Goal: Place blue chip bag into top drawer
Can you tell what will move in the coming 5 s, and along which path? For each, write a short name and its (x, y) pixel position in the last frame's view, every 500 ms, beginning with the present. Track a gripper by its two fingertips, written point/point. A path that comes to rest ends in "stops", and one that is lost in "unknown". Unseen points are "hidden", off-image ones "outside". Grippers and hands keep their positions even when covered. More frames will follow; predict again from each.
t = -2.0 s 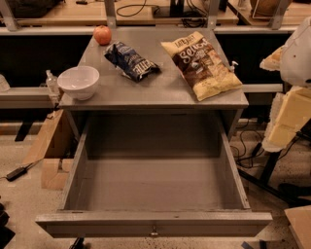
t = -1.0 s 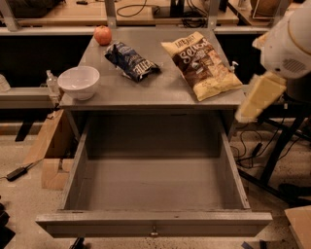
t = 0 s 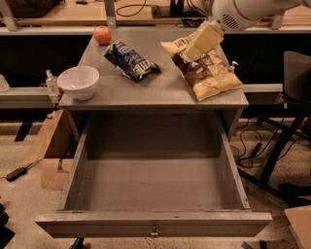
robot gripper: (186, 59)/(206, 4) (181, 55)/(201, 7) (170, 43)/(189, 15) (151, 33)/(170, 10) (134, 30)/(152, 8) (130, 32)/(149, 10) (127, 39)/(143, 18) (123, 47)/(139, 26) (119, 55)/(135, 34) (121, 61)/(137, 40) (124, 66)/(139, 47)

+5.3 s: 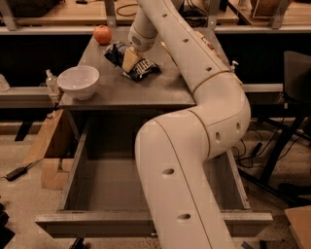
robot gripper: (126, 70)/(140, 52) (128, 68)/(137, 56) (129, 68)/(136, 58) stops

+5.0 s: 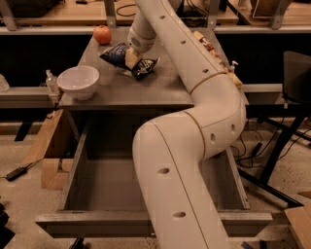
blue chip bag: (129, 61) (129, 61) (129, 61) (129, 61) (129, 61) (129, 61) (129, 57) (127, 51) (128, 48) (152, 49) (177, 60)
robot gripper: (129, 68)/(136, 59) (129, 68)/(136, 59) (129, 68)/(136, 59) (125, 73)/(138, 56) (123, 75)/(139, 55) (127, 70)/(136, 60) (128, 64)/(134, 57) (127, 57)/(134, 51) (127, 53)/(135, 48) (148, 56)/(160, 50) (172, 68)/(185, 61)

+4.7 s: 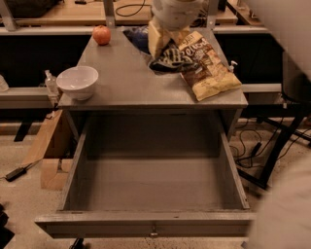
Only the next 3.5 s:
blue chip bag: (160, 50) (182, 75) (183, 95) (179, 108) (174, 138) (170, 151) (169, 156) (168, 173)
robot gripper: (155, 57)/(168, 51) (177, 83)/(190, 77) (179, 101)/(191, 96) (175, 114)/(186, 109) (173, 142)/(182, 139) (169, 153)/(177, 151) (167, 158)/(176, 156) (158, 158)/(184, 157)

